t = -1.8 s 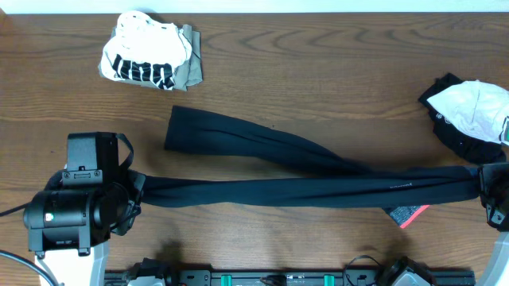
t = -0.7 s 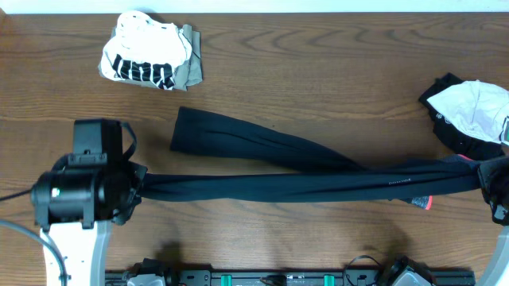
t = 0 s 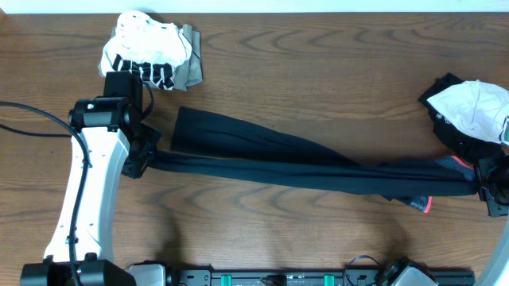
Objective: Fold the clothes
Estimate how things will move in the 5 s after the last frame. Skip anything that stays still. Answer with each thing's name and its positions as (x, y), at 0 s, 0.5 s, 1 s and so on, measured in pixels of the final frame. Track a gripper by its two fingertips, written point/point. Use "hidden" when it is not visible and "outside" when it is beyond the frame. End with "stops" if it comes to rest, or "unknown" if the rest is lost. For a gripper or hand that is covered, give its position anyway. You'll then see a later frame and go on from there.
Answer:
robot's left gripper: (143, 160)/(143, 160) (143, 143)/(144, 142) (148, 140)/(150, 136) (149, 130)/(151, 126) (148, 121)/(154, 112) (141, 151)/(166, 123) (151, 178)/(178, 151) (178, 189)/(199, 159) (182, 171)/(199, 143) (184, 174)/(199, 148) (186, 178)/(199, 154)
robot's right gripper: (487, 186)/(487, 186) (485, 183)/(485, 183) (471, 170)/(471, 170) (460, 163)/(460, 163) (455, 140)/(458, 153) (446, 127)/(464, 165) (428, 137)/(451, 173) (412, 145)/(437, 182) (410, 148)/(436, 183) stops

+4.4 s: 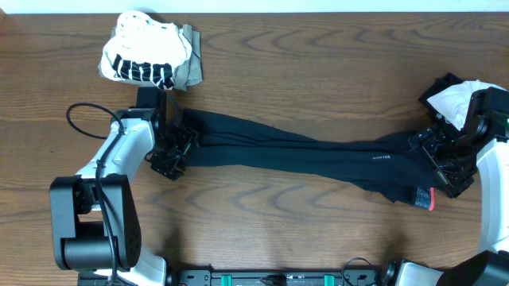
dark leggings: (311, 156) (311, 156) (310, 156) (308, 156) (308, 156) (307, 156) (306, 157) (306, 157) (305, 156) (303, 154) (301, 152)
robot's left gripper: (183, 171)/(199, 145) (186, 177)/(199, 151) (184, 176)/(191, 164) (171, 177)/(183, 156) (165, 185)/(174, 157) (157, 181)/(166, 160) (161, 180)/(166, 169) (164, 178)/(165, 177) (158, 169)/(159, 168) (149, 129)/(149, 128) (152, 110)/(153, 110)

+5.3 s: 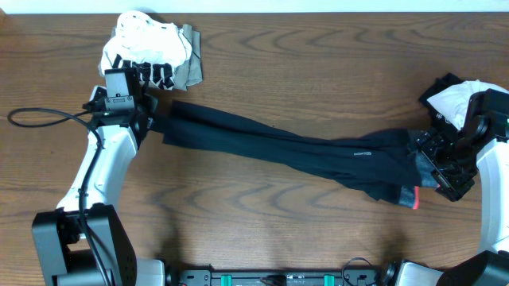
robot's left gripper: (140, 113)/(141, 110) (123, 135)/(144, 105) (119, 179)/(138, 142) (125, 207)/(142, 169) (126, 211)/(144, 173) stops
robot's right gripper: (408, 153)/(436, 188) (389, 151)/(422, 181) (311, 143)/(346, 160) (285, 146)/(321, 128) (268, 170)/(288, 139) (269, 162)/(282, 142) (273, 159)/(278, 151) (276, 159)/(280, 152) (277, 163)/(282, 156) (279, 154)/(279, 154) (278, 131)/(278, 131)

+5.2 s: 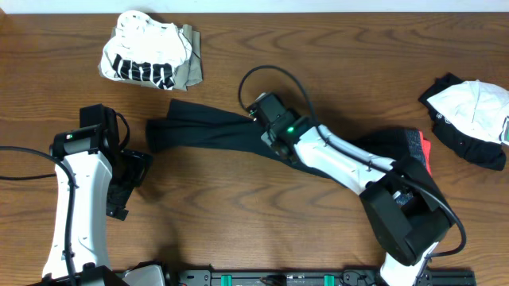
robot's left gripper: (125, 211)/(144, 174) (125, 211)/(144, 174) (120, 213)/(138, 175) (117, 221)/(132, 183) (125, 232)/(140, 195) (125, 229)/(139, 192) (125, 229)/(139, 192) (125, 229)/(139, 192) (122, 230)/(137, 193) stops
robot's right gripper: (286, 125)/(286, 125) (288, 124)/(310, 112) (234, 121)/(259, 97) (217, 131)/(241, 104) (196, 140)/(215, 108) (197, 155)/(206, 121) (201, 136)/(205, 121) (201, 136)/(206, 120) (202, 136)/(206, 123) (203, 123)/(203, 122) (213, 106)/(213, 106)

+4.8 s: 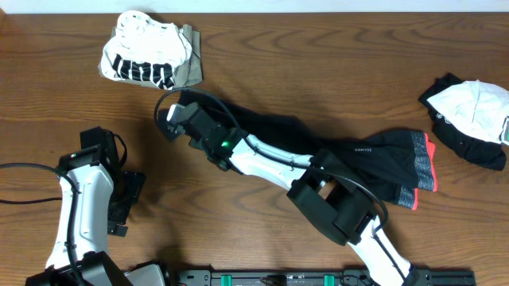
dark leggings: (306, 145) (307, 145) (307, 144) (308, 144) (308, 144) (308, 144) (307, 144) (305, 145) (298, 153) (291, 161) (287, 166)
robot's right gripper: (203, 117)/(203, 117) (238, 90)/(238, 89) (214, 109)/(241, 89) (183, 130)/(203, 99) (206, 120)/(223, 93) (211, 112)/(217, 103) (214, 109)/(214, 109) (198, 118)/(198, 118) (188, 140)/(188, 140) (176, 163)/(176, 163) (173, 169)/(178, 158)

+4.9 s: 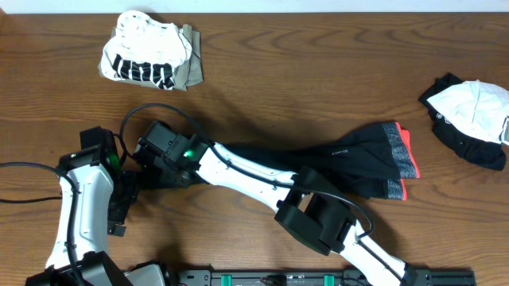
robot's left gripper: (118, 230)/(133, 193) (133, 212)/(149, 176) (157, 191)/(173, 157) (163, 177)/(177, 143) (164, 169)/(174, 146) (161, 165)/(167, 151) (162, 158)/(163, 157) (157, 164)/(157, 163) (153, 173)/(154, 173) (153, 180)/(153, 179) (143, 177)/(143, 176)
robot's right gripper: (173, 169)/(175, 164) (175, 131)/(207, 104) (250, 89)/(289, 84) (274, 88)/(313, 89) stops

